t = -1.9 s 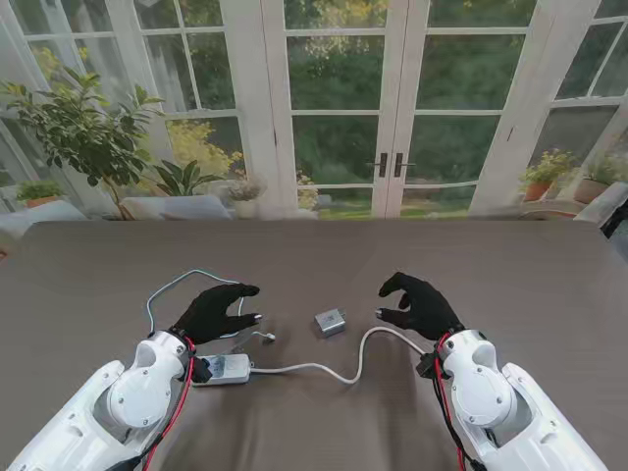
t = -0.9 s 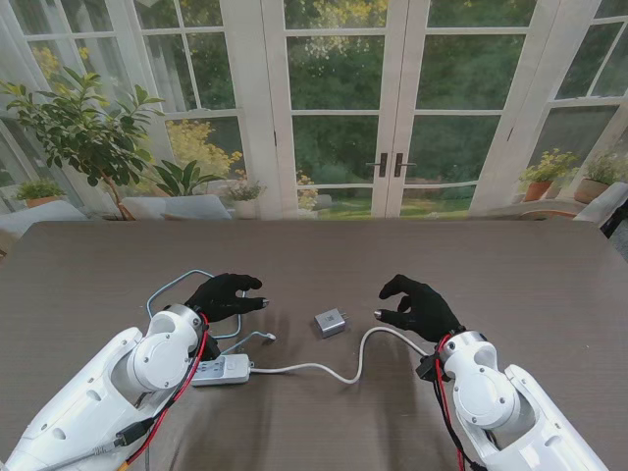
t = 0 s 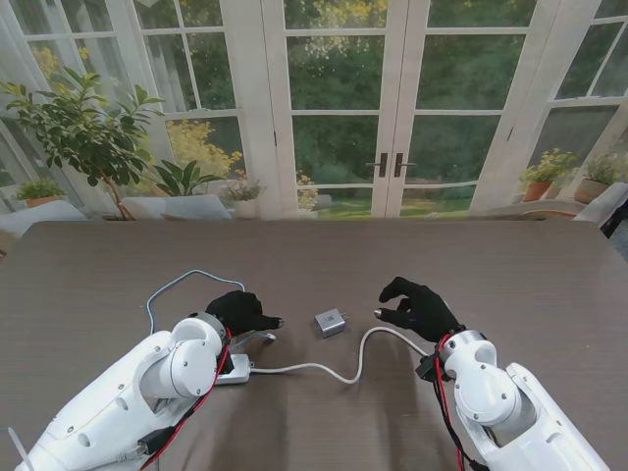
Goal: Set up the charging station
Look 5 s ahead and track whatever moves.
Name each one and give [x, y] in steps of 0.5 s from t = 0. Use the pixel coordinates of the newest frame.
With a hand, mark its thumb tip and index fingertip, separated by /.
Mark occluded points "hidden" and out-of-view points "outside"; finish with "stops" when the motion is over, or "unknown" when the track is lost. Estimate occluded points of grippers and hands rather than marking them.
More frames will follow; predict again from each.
left hand: [282, 322]/[261, 314] [286, 331]/[266, 320] [279, 338]/[266, 325] [273, 338]/[268, 326] [274, 334]/[270, 326] [267, 331]/[267, 326] [267, 325]/[269, 330] [280, 320]/[273, 327] [280, 313]/[276, 326] [270, 323]/[267, 333] [264, 329]/[261, 337]

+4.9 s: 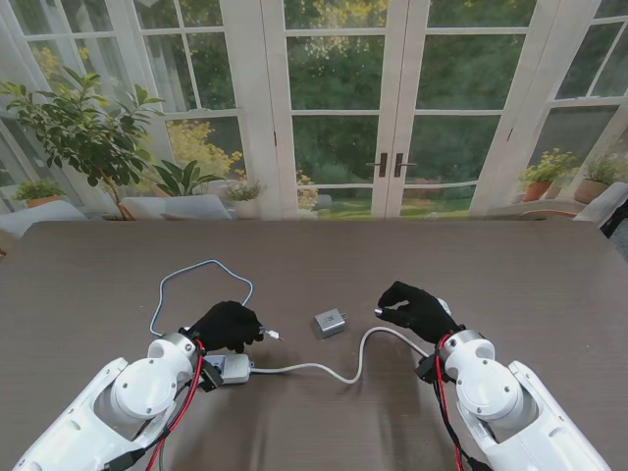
left hand: [263, 331]/[260, 339] [268, 320]/[264, 329] [277, 321]/[271, 331] [281, 321]/[276, 334] [278, 326]/[273, 338] [277, 332]/[273, 341] [280, 342]/[276, 340] [279, 342]/[275, 345] [271, 337]/[265, 349] [265, 347]/[264, 345] [265, 346]/[261, 348]

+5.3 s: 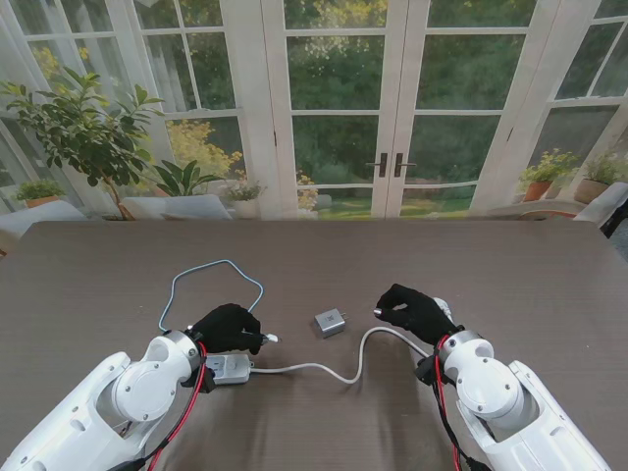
left hand: [265, 339]/[256, 352] [268, 336]/[264, 344] [272, 324]/[268, 335] [281, 326]/[275, 337] [282, 327]/[278, 339] [280, 333]/[275, 342] [276, 339]/[271, 346] [268, 340]/[265, 347] [269, 332]/[266, 339] [274, 324]/[270, 333] [284, 333]/[276, 342]

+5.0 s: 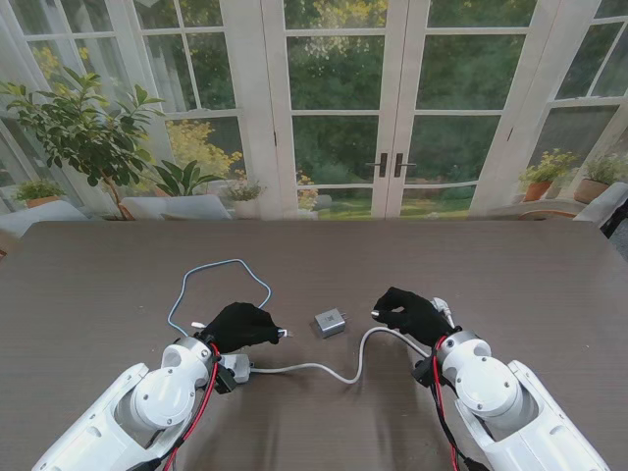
left hand: [284, 333]/[276, 342] [289, 332]/[285, 342] [286, 329]/[282, 344] [281, 333]/[275, 346] [280, 342]/[274, 350] [280, 344]/[274, 352] [271, 344]/[265, 354] [265, 343]/[260, 353] [260, 342]/[255, 352] stops
right hand: [372, 314]/[376, 309] [372, 314]/[376, 309] [372, 314]/[376, 309] [372, 314]/[376, 310] [371, 315]/[376, 310] [371, 315]/[376, 310] [364, 314]/[370, 309] [353, 317]/[355, 304] [341, 322]/[339, 298] [336, 324]/[333, 296] [332, 324]/[330, 297]

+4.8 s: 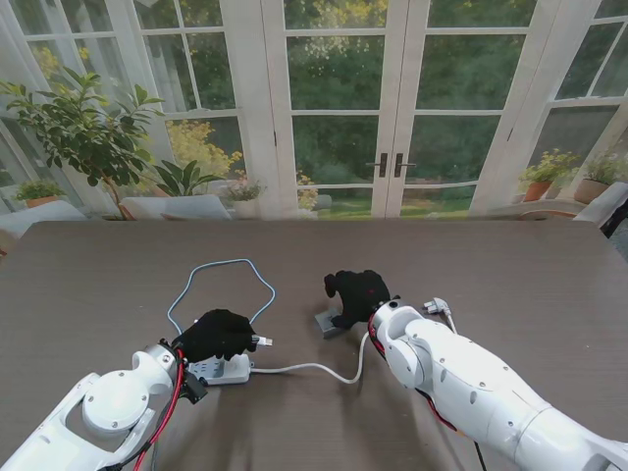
grey USB wall charger: [330, 323] [330, 321] [330, 320] [329, 319] [327, 321] [324, 316] [318, 312] [311, 313] [303, 315] stops
left hand: [258, 339]/[252, 350] [258, 340]/[252, 351] [258, 341]/[253, 352] [259, 341]/[253, 353] [260, 342]/[254, 354] [263, 341]/[258, 352] [267, 331]/[263, 342] [269, 322]/[265, 333] [272, 315]/[268, 327] stops
right hand: [333, 322]/[331, 295] [330, 327]/[328, 301] [327, 331]/[326, 306] [325, 331]/[325, 306] [323, 333]/[324, 308] [321, 328]/[322, 303] [315, 326]/[316, 300] [308, 327]/[310, 300] [301, 329]/[303, 301] stops

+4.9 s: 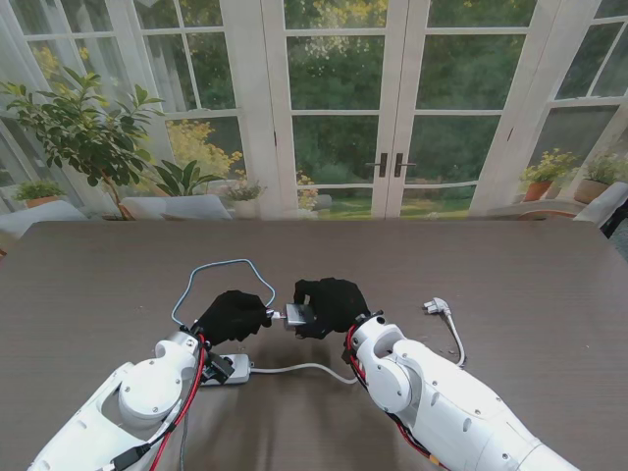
right hand: [296, 331]/[299, 302] [297, 331]/[300, 303] [297, 332]/[300, 304] [297, 333]/[300, 305] [297, 333]/[300, 305] [296, 335]/[300, 308] [296, 335]/[300, 308] [293, 335]/[298, 308] [289, 335]/[295, 308] [285, 334]/[292, 307] [281, 331]/[288, 304]

